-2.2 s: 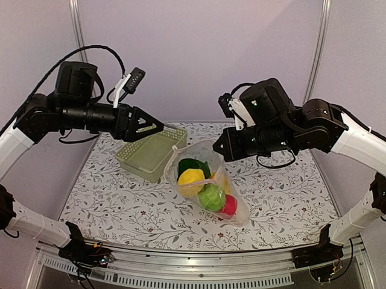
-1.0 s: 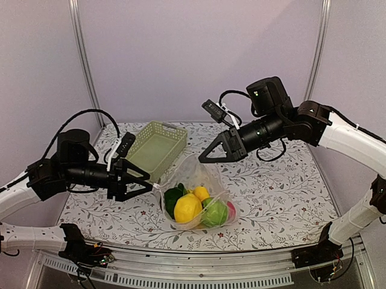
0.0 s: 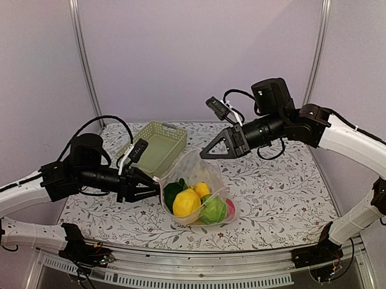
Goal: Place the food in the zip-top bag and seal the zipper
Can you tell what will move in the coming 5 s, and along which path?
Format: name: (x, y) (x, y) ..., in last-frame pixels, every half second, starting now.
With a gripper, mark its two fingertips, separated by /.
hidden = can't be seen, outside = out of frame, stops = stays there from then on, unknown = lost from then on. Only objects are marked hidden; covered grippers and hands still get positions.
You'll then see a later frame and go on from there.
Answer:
clear zip-top bag: (197, 192) (196, 189) (196, 185) (195, 182) (195, 182) (193, 182) (195, 179) (198, 186) (197, 188) (200, 191) (203, 191)
yellow lemon: (187, 204) (189, 201) (191, 196) (192, 193) (192, 192) (190, 187) (194, 180) (196, 193) (194, 196) (196, 196) (199, 196)
light green round fruit: (213, 210) (213, 206) (214, 202) (215, 199) (214, 198) (213, 194) (218, 185) (219, 194) (218, 200) (220, 200) (222, 200)
dark green vegetable: (175, 195) (173, 194) (172, 192) (172, 190) (171, 190) (169, 187) (170, 188) (172, 193) (170, 193) (171, 193) (174, 193)
red apple: (225, 209) (222, 210) (219, 210) (217, 211) (217, 211) (216, 208) (221, 204) (220, 210) (216, 215) stops
small orange fruit: (201, 191) (199, 197) (196, 204) (194, 210) (194, 210) (193, 208) (198, 204) (199, 212) (196, 214) (197, 214) (200, 214)
robot's left gripper: (161, 188)/(161, 192) (159, 181)/(159, 181) (160, 176)/(160, 176) (160, 175)/(160, 175) (160, 175)/(160, 175) (153, 163)/(153, 163) (155, 169)/(155, 169) (157, 174)/(157, 174) (155, 173)/(155, 173) (158, 175)/(158, 175) (163, 173)/(163, 173)
robot's right gripper: (202, 155)/(202, 155) (208, 144)/(213, 145) (242, 157)/(250, 156) (234, 175)/(241, 173) (227, 169)/(230, 168) (231, 156)/(231, 156) (240, 150)/(240, 150) (232, 134)/(244, 131) (185, 142)/(196, 132) (154, 167)/(166, 151) (156, 169)/(162, 161)

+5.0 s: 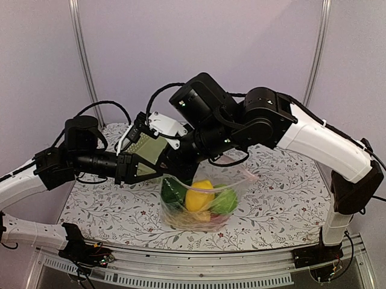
clear zip-top bag: (203, 191) (202, 191) (201, 192) (200, 193) (200, 192) (198, 193) (195, 194) (193, 195) (189, 197) (185, 196) (182, 194)
yellow lemon: (200, 196) (197, 198) (197, 199) (197, 200) (199, 200) (196, 199) (192, 196) (189, 193) (184, 192) (181, 190) (176, 188)
light green round fruit: (223, 200) (221, 201) (221, 199) (221, 197) (222, 196) (220, 197) (218, 199) (215, 200) (211, 201) (207, 199) (203, 197)
dark green vegetable: (174, 193) (173, 193) (173, 194) (173, 194) (174, 194) (172, 193) (169, 191) (168, 189) (164, 189) (161, 187) (157, 185)
red apple: (218, 213) (217, 214) (218, 214) (218, 213) (219, 212) (217, 213) (213, 215) (211, 218) (208, 221) (205, 220) (202, 218)
small orange fruit: (200, 214) (198, 215) (199, 215) (200, 214) (201, 214) (199, 214) (194, 214) (190, 214) (186, 213) (182, 211) (179, 209)
yellow and white cabbage: (192, 222) (191, 222) (191, 223) (191, 223) (191, 223) (189, 223) (186, 223) (185, 225) stops
robot's left gripper: (163, 173)/(163, 173) (162, 174)/(162, 174) (158, 169)/(159, 175) (159, 171)/(159, 172) (159, 171)/(159, 171) (156, 167)/(156, 167) (152, 161)/(152, 161) (149, 157)/(149, 157) (145, 155)/(145, 155) (143, 153)/(143, 153) (140, 151)/(140, 151)
robot's right gripper: (156, 169)/(162, 161) (158, 166)/(160, 164) (156, 168)/(157, 166) (159, 166)/(160, 165) (160, 166)/(161, 164) (164, 166)/(165, 164) (175, 166)/(176, 164) (189, 166)/(190, 165) (199, 171)/(200, 170) (203, 173)/(204, 172) (207, 173)/(208, 172)

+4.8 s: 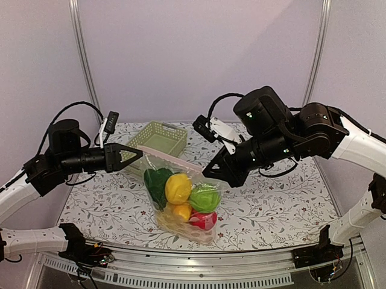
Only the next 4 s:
clear zip-top bag: (183, 195) (179, 193) (175, 191) (175, 189) (185, 187) (204, 190) (211, 197) stops
yellow lemon: (178, 189) (174, 186) (171, 183) (170, 182) (182, 177) (209, 172) (224, 176) stops
light green round fruit: (204, 198) (200, 195) (196, 193) (196, 191) (206, 186) (226, 182) (236, 187) stops
dark green vegetable: (158, 186) (154, 184) (152, 182) (152, 182) (163, 179) (188, 176) (203, 176) stops
red apple: (203, 219) (199, 216) (196, 214) (196, 212) (204, 209) (220, 205) (227, 205) stops
small orange fruit: (180, 210) (177, 208) (174, 205) (173, 203) (183, 198) (206, 190) (220, 188) stops
yellow and white cabbage: (183, 227) (181, 225) (178, 223) (178, 222) (184, 220) (197, 215) (203, 210) stops
robot's left gripper: (141, 152)/(141, 152) (138, 150)/(138, 150) (135, 149)/(135, 149) (133, 148)/(133, 148) (140, 150)/(140, 150) (149, 155)/(159, 152) (116, 143)/(131, 138) (78, 150)/(95, 139) (71, 159)/(88, 149)
robot's right gripper: (205, 173)/(206, 172) (210, 173)/(211, 172) (214, 172)/(216, 170) (217, 171)/(218, 169) (227, 156)/(229, 155) (247, 156)/(252, 155) (254, 154)/(279, 155) (293, 148)/(314, 158) (307, 159)/(328, 167)

